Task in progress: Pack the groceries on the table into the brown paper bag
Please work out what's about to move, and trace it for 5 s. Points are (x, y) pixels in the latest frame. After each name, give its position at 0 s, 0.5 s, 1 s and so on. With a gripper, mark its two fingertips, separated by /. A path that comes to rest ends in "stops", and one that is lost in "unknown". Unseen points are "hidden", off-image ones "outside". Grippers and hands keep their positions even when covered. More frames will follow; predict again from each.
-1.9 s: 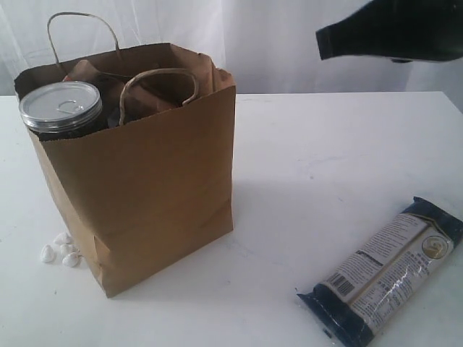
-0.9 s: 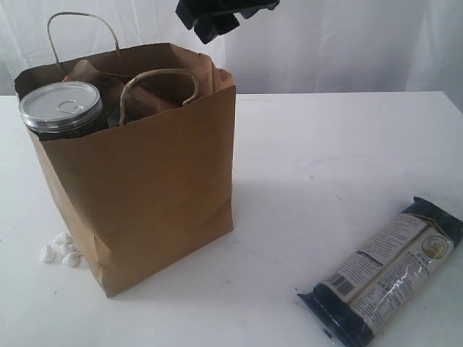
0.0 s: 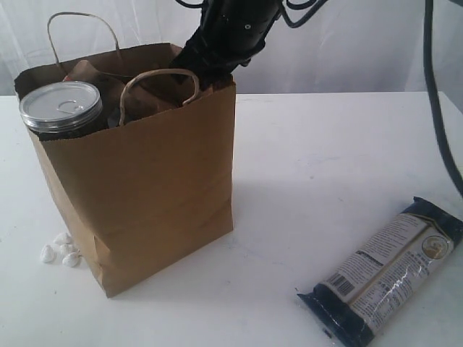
brown paper bag: (135, 166) (161, 159) (193, 150) (231, 143) (246, 140) stops
right gripper: (176, 75)/(203, 88) (208, 70)/(240, 79) (245, 70)/(283, 72) (287, 76)/(323, 79) (295, 73)/(320, 83) (300, 44)/(314, 57) (323, 7)/(331, 16) outside outside outside outside

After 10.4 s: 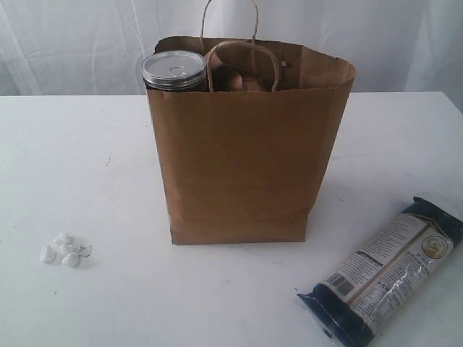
small white garlic clove: (48, 254) (48, 254) (48, 254) (48, 254) (48, 254) (48, 254) hidden hidden hidden (68, 16) (139, 14)
left gripper: outside outside outside (53, 244)/(30, 255) (59, 244)/(34, 256) (67, 245)/(39, 258) (80, 252)/(52, 265) (66, 239)/(48, 243) (50, 174)/(40, 179) (58, 45)/(52, 46) (139, 22)/(136, 12)

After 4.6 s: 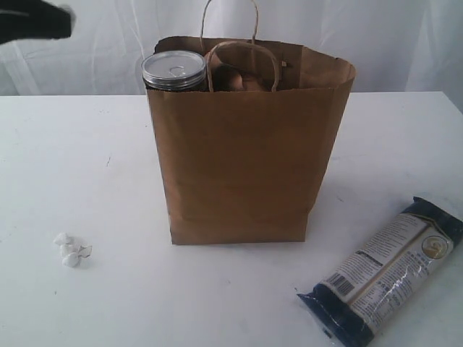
small white garlic clove: (68, 16) (157, 13) (245, 10) hidden hidden hidden hidden hidden hidden hidden hidden
left gripper: (70, 25)/(65, 16) (157, 21)/(153, 12) (243, 16)/(242, 7) (268, 38)/(260, 42) (197, 9)/(192, 3) outside outside (15, 195)/(9, 214) (72, 202)/(56, 223) (86, 205)/(67, 226) (89, 212)/(70, 234)

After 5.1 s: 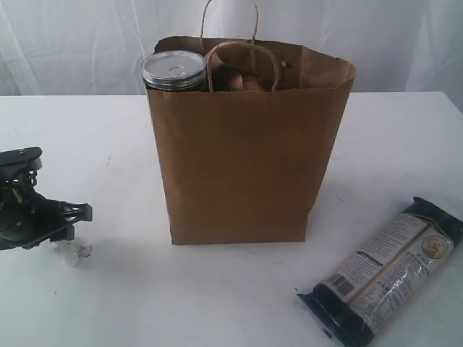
small white garlic clove: (62, 239) (62, 239) (51, 199) hidden hidden hidden hidden hidden hidden hidden hidden
left gripper: (90, 213)/(71, 235) (92, 216)/(72, 238) (89, 180)/(59, 198) (46, 15)/(40, 25) outside outside (272, 30)/(260, 45) outside outside outside outside

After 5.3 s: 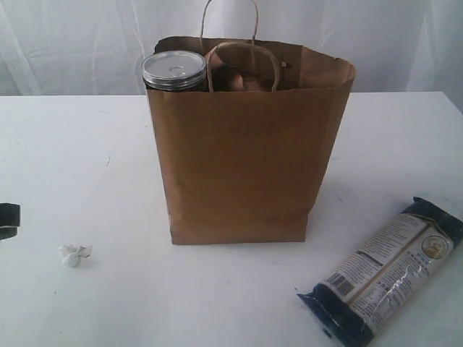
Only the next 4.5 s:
small white garlic clove: (68, 250) (68, 250) (68, 250) (68, 250) (68, 250) (67, 251) (58, 231) (38, 142) hidden (253, 34)
left gripper: (19, 214)/(14, 233) (69, 205)/(59, 228) (95, 212)/(80, 237) (100, 220)/(82, 247) (102, 217)/(80, 244) (102, 219)/(74, 246) (94, 203)/(64, 229) (67, 114)/(44, 137) outside (294, 16)/(262, 29)

